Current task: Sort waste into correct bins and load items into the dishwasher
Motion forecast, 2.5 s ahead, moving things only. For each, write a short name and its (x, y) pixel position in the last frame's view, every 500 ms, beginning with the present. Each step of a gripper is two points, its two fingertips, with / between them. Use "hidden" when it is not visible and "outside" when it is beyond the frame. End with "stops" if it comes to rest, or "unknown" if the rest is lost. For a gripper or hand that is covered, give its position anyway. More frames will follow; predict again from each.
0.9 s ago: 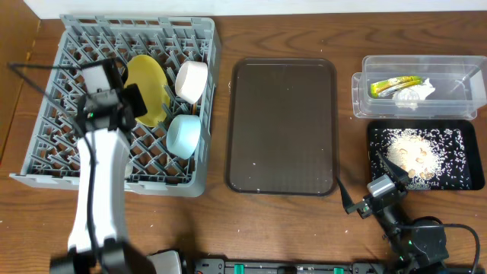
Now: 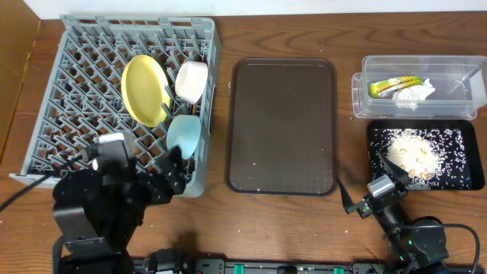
robot's left gripper: (131, 158)/(172, 148) (159, 135)/(200, 137) (152, 155)/(192, 154) (157, 158)/(195, 154) stops

